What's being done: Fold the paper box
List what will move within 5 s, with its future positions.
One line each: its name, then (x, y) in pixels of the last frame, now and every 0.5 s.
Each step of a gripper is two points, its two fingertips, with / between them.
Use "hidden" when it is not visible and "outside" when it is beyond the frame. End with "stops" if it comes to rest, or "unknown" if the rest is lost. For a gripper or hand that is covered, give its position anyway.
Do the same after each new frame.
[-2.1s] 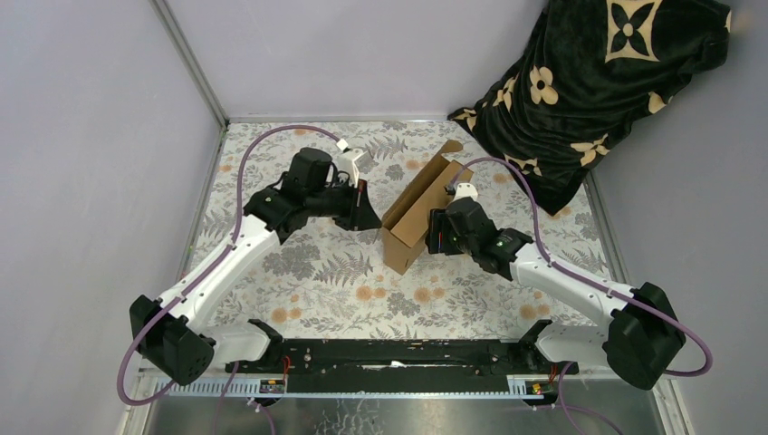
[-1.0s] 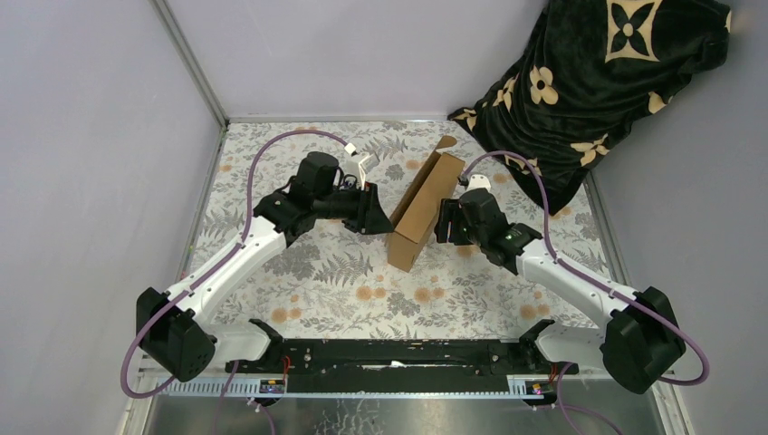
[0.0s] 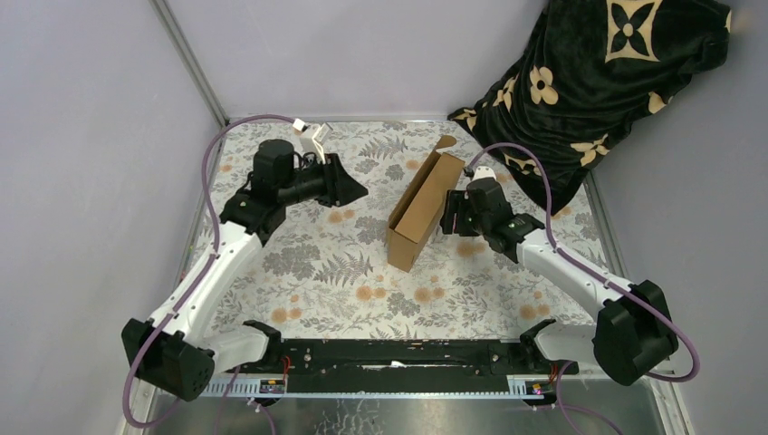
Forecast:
robot's left gripper: (364, 189)/(370, 191) (393, 207)/(393, 207) (412, 208)/(412, 208) (415, 206)/(415, 206) (412, 193)/(413, 193) (416, 183)/(417, 183) (399, 171)/(400, 171) (401, 173)/(402, 173) (402, 172)/(404, 172) (404, 175)/(405, 175) (369, 171)/(372, 171)
robot's right gripper: (442, 221)/(463, 221) (451, 203)/(457, 204) (434, 211)/(440, 210) (437, 209)/(443, 209) (423, 230)/(429, 229) (404, 237)/(410, 236) (411, 218)/(423, 215) (418, 199)/(430, 194) (416, 199)/(427, 194) (416, 195)/(430, 190) (489, 165)/(508, 167)

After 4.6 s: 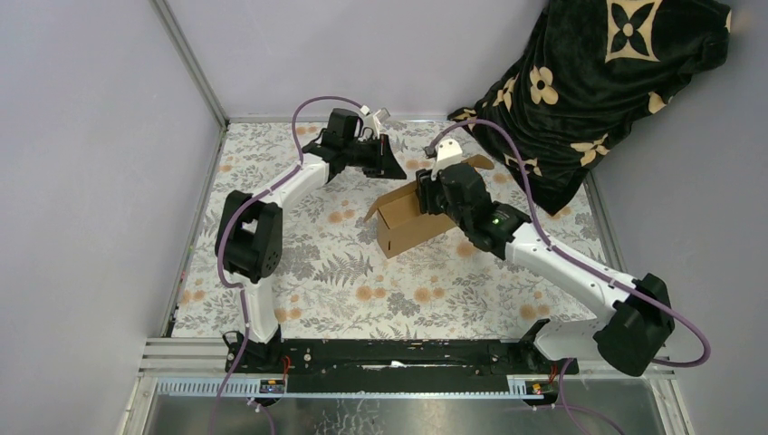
brown cardboard box: (430, 208) (430, 208) (430, 208) (430, 208) (430, 208) (430, 207) (425, 205) (416, 202) stops
robot's left gripper: (404, 174)/(405, 174) (356, 171)/(360, 170) (339, 224)/(342, 222) (358, 236)/(361, 234) (371, 232)/(374, 230) (374, 223)/(377, 221) (371, 213)/(374, 211) (357, 199)/(360, 196) (355, 192)/(358, 189) (335, 199)/(342, 193) (320, 156)/(336, 153)
robot's right gripper: (418, 190)/(433, 185) (506, 166)/(525, 171) (514, 185)/(527, 195) (501, 183)/(512, 192) (491, 186)/(501, 194) (485, 190)/(495, 197) (480, 191)/(490, 198) (469, 200)/(479, 206) (464, 209)/(476, 214) (478, 222)/(496, 228) (489, 185)/(509, 186)

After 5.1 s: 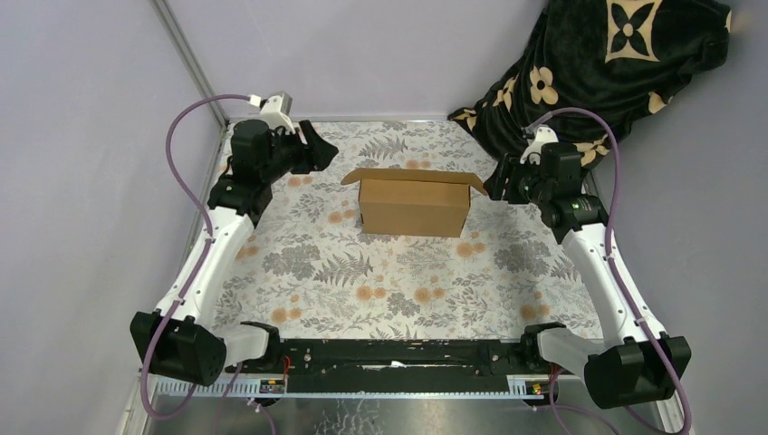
robot's left gripper: (319, 149)/(337, 148) (322, 153)/(347, 156) (335, 155)/(348, 158) (345, 158)/(354, 161) (352, 164)/(358, 166) (352, 165)/(358, 167) (356, 165)/(358, 166) (354, 165)/(358, 167) (349, 167)/(358, 170) stops
robot's right gripper: (485, 184)/(505, 184) (472, 183)/(495, 178) (474, 179)/(488, 175) (474, 178)/(484, 175) stops

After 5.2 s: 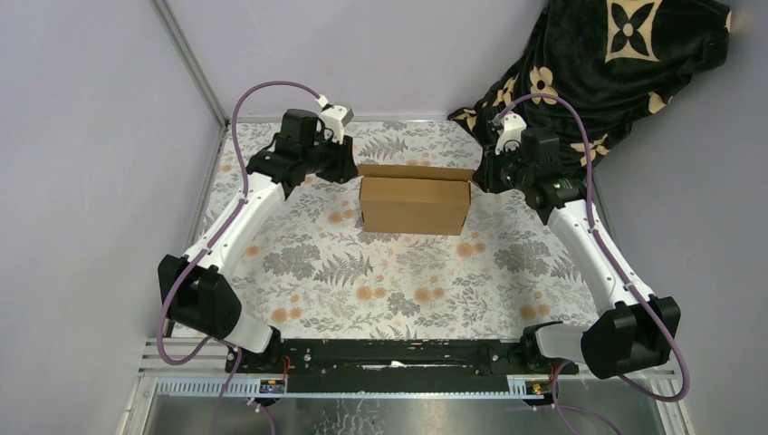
robot's left gripper: (349, 167)/(358, 171) (354, 168)/(359, 169) (359, 167)/(360, 167) (362, 167)/(362, 167) stops
robot's right gripper: (474, 176)/(479, 174) (474, 176)/(478, 175) (476, 175)/(476, 175) (475, 172)/(475, 172) (473, 168)/(473, 168) (471, 166)/(471, 166) stops

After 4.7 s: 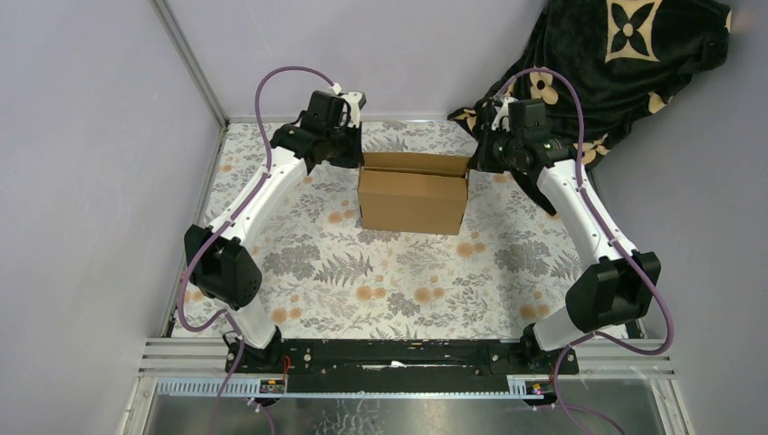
brown cardboard box: (414, 192) (414, 192) (414, 191) (415, 190) (416, 190) (418, 191) (420, 191) (421, 191) (423, 191) (427, 194) (430, 195)
robot's left gripper: (364, 162)/(364, 162) (364, 162)/(364, 162) (364, 161)/(364, 161) (364, 162)/(364, 162) (364, 161)/(364, 161) (368, 160)/(368, 160) (370, 160)/(370, 160) (371, 160)/(371, 160) (373, 161)/(373, 161) (378, 165)/(378, 165) (380, 166)/(380, 166)
robot's right gripper: (468, 165)/(468, 165) (467, 164)/(467, 164) (467, 162)/(467, 162) (466, 152)/(466, 152) (467, 160)/(467, 160) (472, 163)/(472, 163) (475, 165)/(475, 165) (476, 165)/(476, 165) (477, 164)/(477, 164) (481, 166)/(481, 166) (484, 168)/(484, 168)

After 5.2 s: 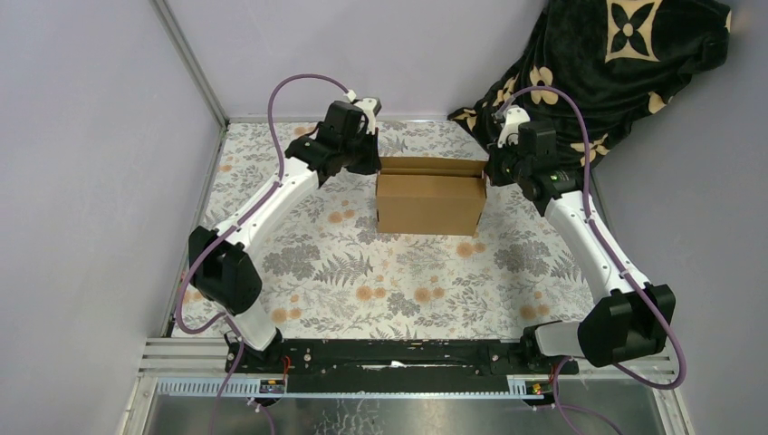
robot's left gripper: (382, 167)/(382, 167) (382, 167)/(382, 167) (383, 167)/(383, 167) (385, 167)/(385, 167) (388, 164)/(388, 164) (387, 162)/(387, 162) (386, 166)/(386, 166) (389, 169)/(389, 169) (390, 170)/(390, 170) (387, 184)/(392, 184) (384, 190)/(384, 190)

